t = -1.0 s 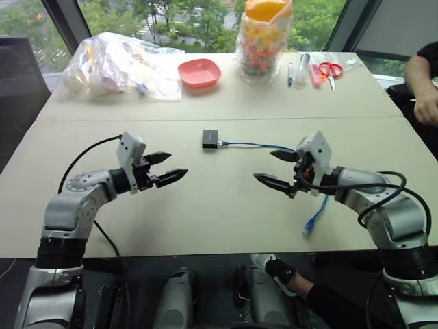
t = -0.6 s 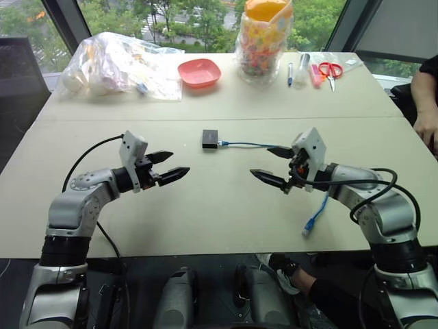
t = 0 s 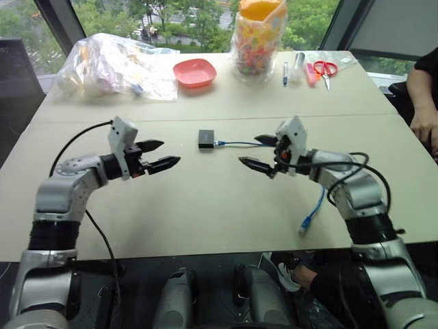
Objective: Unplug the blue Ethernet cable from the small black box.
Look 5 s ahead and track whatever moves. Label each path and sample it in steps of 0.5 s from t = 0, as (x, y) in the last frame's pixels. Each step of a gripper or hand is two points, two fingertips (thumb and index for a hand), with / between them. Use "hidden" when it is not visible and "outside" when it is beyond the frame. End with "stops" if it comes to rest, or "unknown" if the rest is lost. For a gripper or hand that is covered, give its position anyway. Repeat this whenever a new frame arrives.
small black box: (206, 139) (203, 139) (199, 140) (195, 125) (192, 115) (192, 105) (194, 100) (197, 102) (201, 104) (200, 107) (199, 110)
blue Ethernet cable: (292, 157) (289, 156) (284, 160) (281, 155) (280, 150) (287, 140) (295, 132) (296, 133) (298, 134) (317, 140) (342, 149)
left gripper: (164, 143)/(181, 158) (151, 160)/(169, 176) (127, 157)/(151, 170) (167, 126)/(180, 135) (199, 108)/(204, 113) (201, 97)/(205, 102) (203, 91)/(207, 96) (206, 93)/(210, 98) (209, 95)/(214, 99) (209, 98)/(213, 103) (207, 102)/(211, 106)
right gripper: (254, 138)/(238, 158) (224, 138)/(213, 156) (213, 147)/(210, 151) (212, 131)/(209, 135) (210, 120)/(208, 124) (211, 110)/(208, 113) (218, 102)/(214, 104) (216, 101)/(213, 104) (214, 101)/(211, 104) (242, 101)/(239, 104) (275, 99)/(272, 102)
human hand on the left: (413, 135)/(423, 144) (409, 130)/(416, 139) (408, 130)/(417, 139) (404, 127)/(413, 136) (403, 126)/(411, 135) (404, 127)/(413, 136) (409, 130)/(416, 138) (410, 131)/(418, 139) (411, 132)/(420, 141) (410, 131)/(420, 141) (408, 130)/(420, 142)
human hand on the right: outside (434, 142)/(429, 151) (433, 142)/(428, 151) (432, 135)/(425, 146) (431, 132)/(424, 143) (432, 134)/(426, 145) (435, 140)/(430, 149) outside outside outside (435, 136)/(430, 148)

